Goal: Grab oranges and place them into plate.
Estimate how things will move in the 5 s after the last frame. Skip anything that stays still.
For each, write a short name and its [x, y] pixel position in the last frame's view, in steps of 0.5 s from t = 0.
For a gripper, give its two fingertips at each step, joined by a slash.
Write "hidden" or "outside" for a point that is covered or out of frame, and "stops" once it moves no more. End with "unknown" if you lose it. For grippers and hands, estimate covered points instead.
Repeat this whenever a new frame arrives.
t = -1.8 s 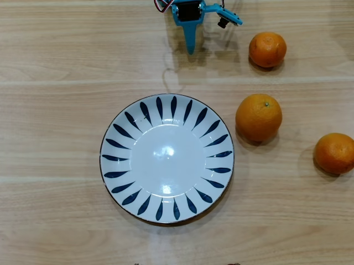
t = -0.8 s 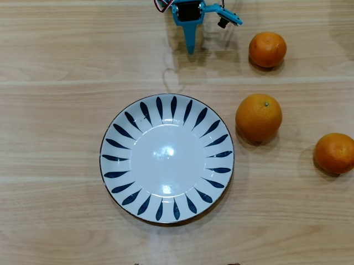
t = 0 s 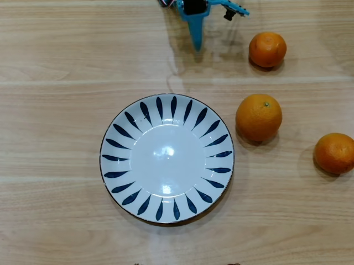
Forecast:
gripper: [198, 49]/[198, 49] [214, 35]/[214, 35] [231, 42]/[231, 42] [242, 41]/[217, 50] [269, 63]/[234, 77] [266, 74]/[231, 86] [286, 92]/[241, 113] [290, 110]/[247, 129] [290, 117]/[257, 132] [293, 118]/[261, 132] [313, 104]/[279, 123]

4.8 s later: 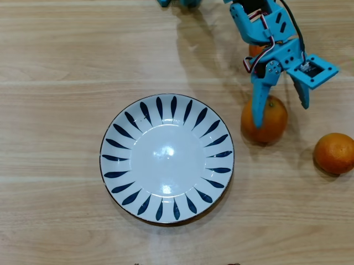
large orange: [264, 119] [265, 118] [265, 119] [266, 120] [255, 117] [227, 109] [168, 102] [153, 115] [185, 179] [191, 178] [192, 179]
gripper: [306, 111]/[274, 129] [288, 101]/[255, 117] [281, 108]/[249, 122] [288, 117]/[256, 130] [289, 117]/[261, 129] [250, 109]/[216, 119] [163, 108]/[130, 105] [170, 106]/[128, 103] [198, 100]/[154, 103] [247, 60]/[228, 67] [267, 9]/[251, 19]

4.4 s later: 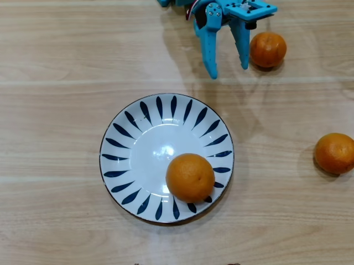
small orange: [268, 50] [268, 50] [268, 50] [268, 50] [268, 50] [270, 51] [262, 58] [234, 76] [196, 100] [147, 126] [134, 130]
gripper: [243, 71]/[223, 78] [260, 14]/[244, 23] [290, 25]/[268, 40] [286, 26]/[247, 47] [292, 43]/[255, 62] [284, 53]/[250, 66] [285, 55]/[263, 63] [270, 81]/[246, 93] [207, 117]/[179, 123] [187, 120]/[142, 128] [248, 114]/[210, 130]

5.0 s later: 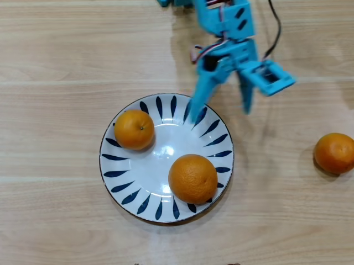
medium reddish orange: [335, 153] [335, 153] [335, 153] [335, 153] [335, 153] [336, 153] [338, 154] [315, 147] [255, 131] [195, 115] [173, 113]
gripper: [248, 114]/[210, 130] outside outside outside/[337, 154] outside/[323, 172] outside/[317, 184] outside/[338, 177] outside/[341, 174] [325, 131]/[299, 147] [193, 124]/[163, 127] [188, 128]/[159, 130]

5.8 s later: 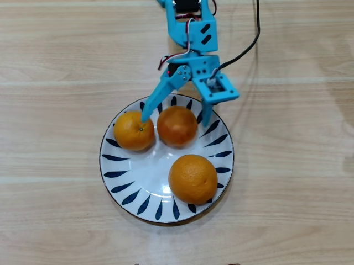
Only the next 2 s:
gripper: [203, 127]/[161, 132] [214, 84]/[214, 84] [201, 60]/[200, 60] [196, 57]/[196, 57] [195, 56]/[195, 56]

